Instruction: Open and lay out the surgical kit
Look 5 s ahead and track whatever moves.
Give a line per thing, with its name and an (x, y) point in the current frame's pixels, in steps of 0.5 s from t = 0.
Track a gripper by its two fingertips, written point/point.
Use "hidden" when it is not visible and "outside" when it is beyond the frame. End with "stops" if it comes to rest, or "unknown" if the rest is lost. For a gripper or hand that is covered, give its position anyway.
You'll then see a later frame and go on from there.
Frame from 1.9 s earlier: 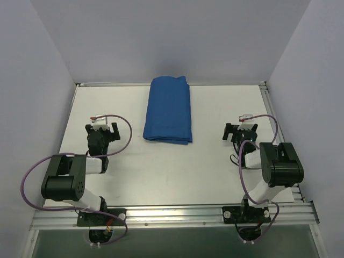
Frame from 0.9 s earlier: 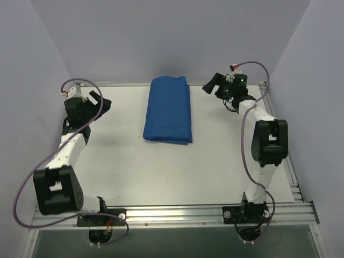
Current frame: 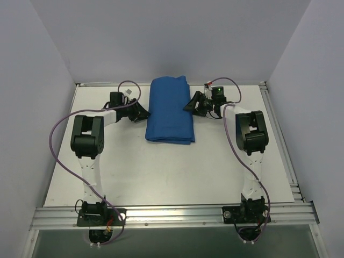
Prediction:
blue surgical drape: (169, 111) (174, 121) (175, 127) (175, 127) (175, 127) (172, 127) (165, 127) stops
left gripper: (146, 111)/(150, 114) (150, 129)/(151, 132) (149, 135)/(141, 140) (142, 120)/(148, 129) (139, 121)/(146, 130) (134, 129)/(138, 134) (121, 132)/(125, 136) (119, 131)/(123, 138) (133, 124)/(123, 132) (138, 120)/(127, 128) (139, 119)/(129, 126)
right gripper: (183, 109)/(193, 113) (188, 119)/(195, 121) (194, 127)/(207, 132) (194, 135)/(205, 139) (191, 136)/(197, 138) (174, 122)/(177, 123) (140, 123)/(144, 125) (145, 124)/(151, 127) (149, 123)/(154, 125) (149, 127)/(154, 127) (155, 127)/(158, 128)

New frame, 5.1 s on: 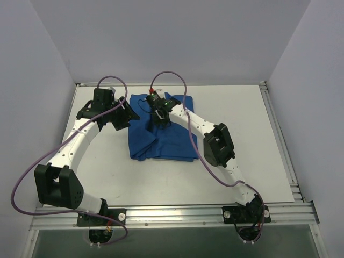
blue surgical drape: (162, 127) (168, 127) (187, 129) (185, 129) (176, 128) (173, 129) (173, 129) (173, 128) (183, 128) (191, 128) (190, 128)
left gripper: (139, 119)/(129, 126) (141, 119)/(131, 127) (150, 120)/(138, 125) (144, 123)/(139, 125) (107, 125)/(97, 133) (114, 125)/(101, 132) (128, 128)/(119, 132) (130, 130)/(121, 133) (137, 129)/(125, 132) (145, 132)/(134, 133) (134, 129)/(131, 130)
right gripper: (156, 126)/(159, 127) (187, 116)/(192, 117) (220, 119)/(232, 124) (207, 118)/(220, 121) (199, 121)/(212, 121) (200, 126)/(210, 126) (200, 130)/(204, 131) (223, 122)/(226, 123) (237, 107)/(244, 109) (223, 107)/(236, 109) (219, 106)/(233, 109)

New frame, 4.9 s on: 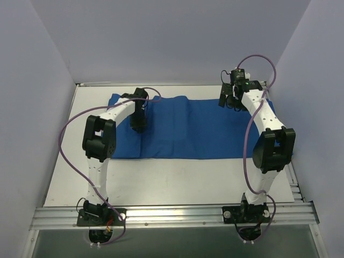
blue surgical drape: (192, 128) (178, 128) (172, 128) stops
left gripper: (142, 132)/(139, 132) (88, 112)/(82, 117) (89, 104)/(77, 111) (115, 102)/(99, 109) (120, 99)/(105, 106) (123, 98)/(107, 105) (123, 100)/(108, 108) (124, 106)/(109, 114) (120, 112)/(106, 121) (124, 112)/(110, 120) (126, 110)/(112, 119)
right gripper: (220, 106)/(235, 109) (211, 104)/(225, 108) (221, 97)/(234, 102) (236, 91)/(245, 97) (235, 95)/(242, 100) (236, 98)/(241, 100) (238, 99)/(241, 100) (242, 103)/(245, 105) (238, 144)/(241, 147) (187, 100)/(200, 102) (180, 102)/(188, 102)

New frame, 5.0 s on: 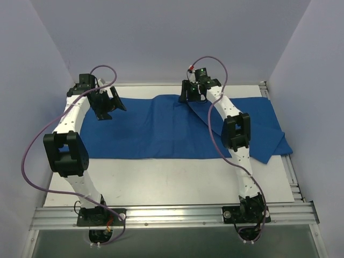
left gripper: (126, 110)/(112, 119) (123, 112)/(110, 122) (116, 114)/(102, 126) (113, 134)/(98, 146) (108, 138)/(98, 147) (104, 141)/(99, 145) (101, 141)/(99, 143) (100, 139)/(98, 141) (99, 138)/(97, 139) (99, 137)/(97, 139) (98, 134)/(95, 136)
right gripper: (180, 102)/(188, 102) (178, 113)/(181, 114) (181, 151)/(191, 148) (196, 131)/(212, 132) (202, 128)/(218, 132) (206, 128)/(222, 134) (215, 132)/(229, 139) (227, 138)/(239, 149) (234, 141)/(243, 153) (238, 146)/(242, 151) (245, 140)/(248, 142)

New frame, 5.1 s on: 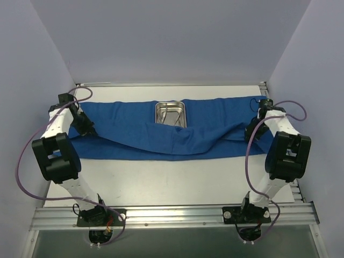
blue surgical drape: (172, 130) (173, 130) (173, 136) (171, 147) (170, 158) (170, 158) (170, 158) (171, 155) (172, 150) stops
steel tray of surgical instruments: (171, 121) (171, 121) (171, 121) (171, 121) (171, 121) (171, 121) (171, 121) (171, 115) (172, 107) (172, 106) (172, 103)
left gripper: (97, 134)/(95, 135) (88, 129)/(86, 131) (78, 142)/(76, 144) (86, 129)/(89, 141) (93, 115)/(103, 137) (113, 123)/(97, 130) (122, 130)/(105, 133) (123, 121)/(107, 125) (122, 107)/(107, 113) (126, 123)/(107, 127) (131, 123)/(114, 126)
right gripper: (246, 139)/(249, 141) (257, 135)/(259, 137) (272, 149)/(274, 151) (261, 143)/(269, 149) (250, 137)/(264, 147) (227, 124)/(244, 133) (211, 133)/(230, 137) (209, 127)/(227, 129) (210, 116)/(228, 118) (200, 128)/(220, 128) (198, 126)/(217, 126)

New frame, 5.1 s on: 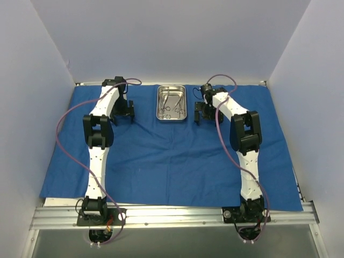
left gripper: (132, 123)/(116, 126) (128, 122)/(113, 126) (119, 129)/(102, 133) (118, 156)/(101, 162) (121, 163)/(104, 170) (114, 147)/(96, 155) (110, 147)/(94, 157) (107, 146)/(92, 157) (111, 137)/(95, 146) (122, 128)/(108, 135) (125, 130)/(113, 136)
right gripper: (197, 125)/(217, 125) (200, 114)/(218, 116) (223, 129)/(241, 133) (214, 149)/(234, 151) (216, 157)/(235, 162) (219, 139)/(240, 143) (222, 138)/(243, 143) (226, 137)/(247, 142) (221, 124)/(240, 130) (186, 99)/(200, 102) (180, 106)/(190, 108)

